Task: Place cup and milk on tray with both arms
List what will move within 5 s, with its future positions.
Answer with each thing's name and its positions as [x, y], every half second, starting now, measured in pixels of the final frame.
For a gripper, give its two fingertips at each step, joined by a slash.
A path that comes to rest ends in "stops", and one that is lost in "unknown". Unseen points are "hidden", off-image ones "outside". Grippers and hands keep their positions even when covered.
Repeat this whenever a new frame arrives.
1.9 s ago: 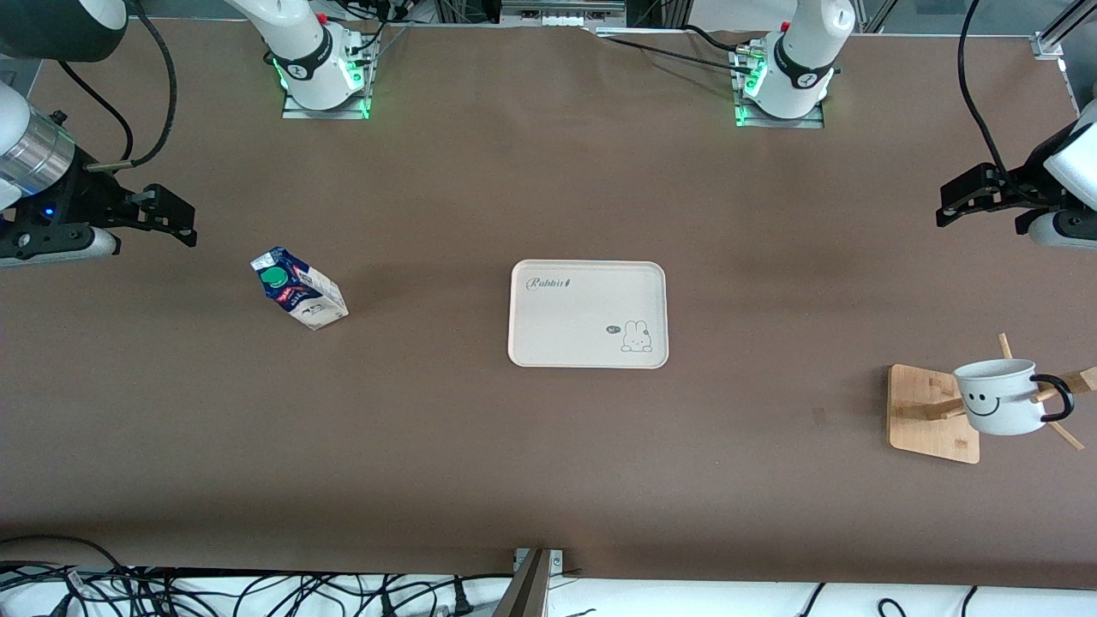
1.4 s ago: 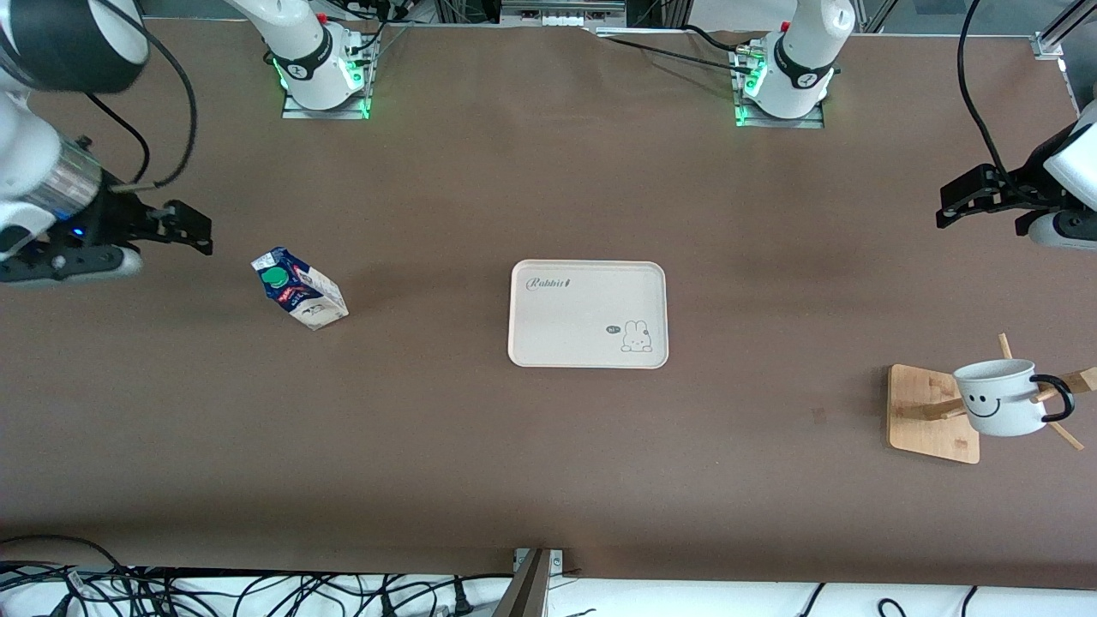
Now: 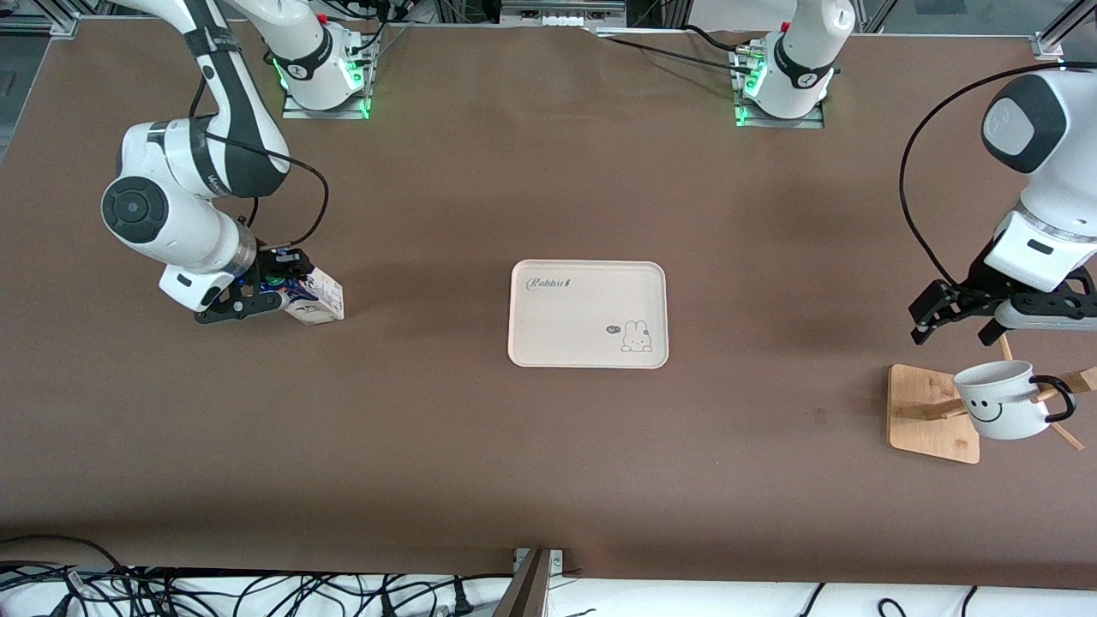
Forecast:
blue and white milk carton: [305, 290] [312, 287] [392, 280] [465, 279] [508, 283] [538, 286] stops
white smiley cup: [1004, 398] [1004, 398] [1004, 398] [1004, 398] [1004, 398] [1004, 398] [1006, 399] [1011, 403] [1013, 408] [1012, 415] [1011, 422]
robot's left gripper: [915, 340]/[978, 342] [920, 354]/[975, 349] [927, 353]/[977, 344] [938, 357]/[984, 346] [945, 372]/[989, 358] [950, 385]/[994, 370] [955, 396]/[999, 380] [954, 408]/[999, 392] [972, 418]/[1017, 400] [979, 420]/[997, 413] [965, 422]/[970, 419]
robot's right gripper: [266, 282]/[300, 276] [277, 280]/[298, 276] [348, 265]/[370, 262] [502, 263]/[524, 263] [525, 276]/[545, 277] [510, 281]/[559, 284] [438, 288]/[496, 297] [255, 253]/[318, 259] [136, 197]/[202, 195] [127, 200]/[194, 198] [126, 212]/[195, 210]

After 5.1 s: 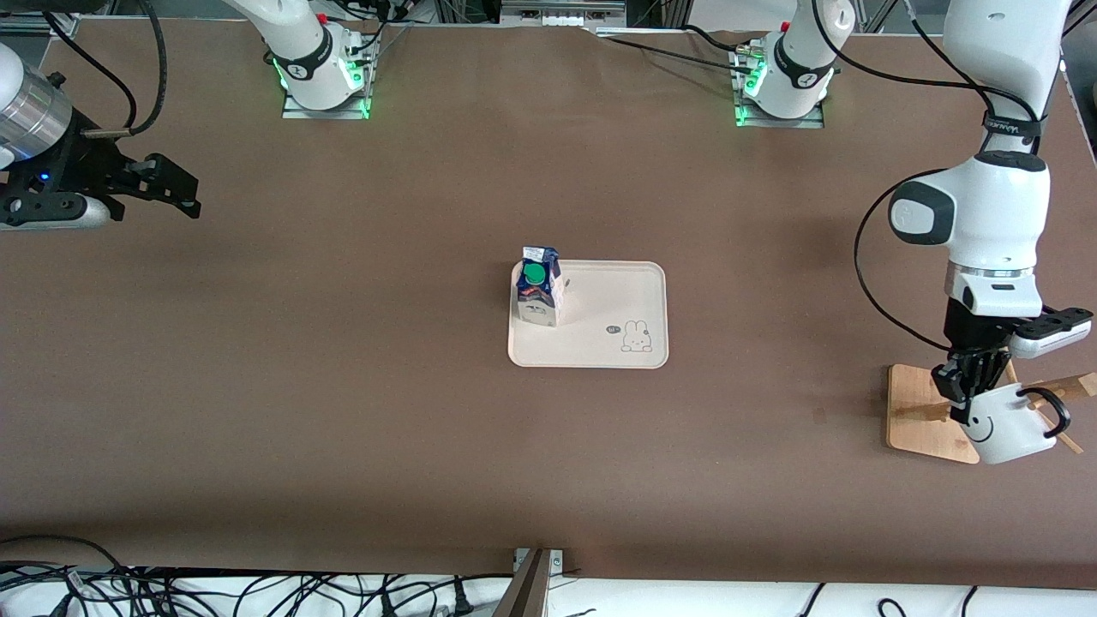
white smiley cup: [1011, 423] [964, 409] [916, 392] [865, 361] [814, 331] [756, 307] hidden hidden [639, 281] [639, 281] hidden
robot's left gripper: [960, 422]/[965, 420] [937, 423]/[941, 421] [868, 372]/[872, 371] [814, 322]/[819, 321] [799, 298]/[805, 300] [750, 270]/[755, 272] [675, 263]/[681, 264] [646, 266]/[651, 267] [624, 269]/[629, 269] [610, 266]/[616, 267] [608, 264]/[613, 265]

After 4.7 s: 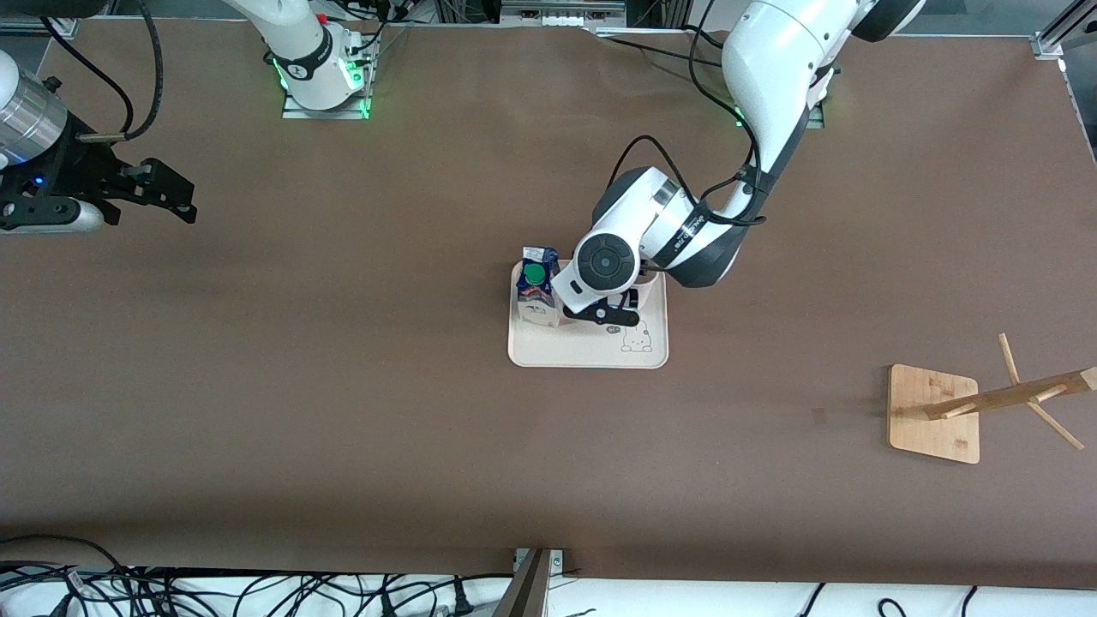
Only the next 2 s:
robot's left gripper: [606, 263]/[611, 264] [609, 264]/[613, 265] [602, 281]/[631, 283] [636, 297]/[692, 297] [829, 300]/[892, 302]

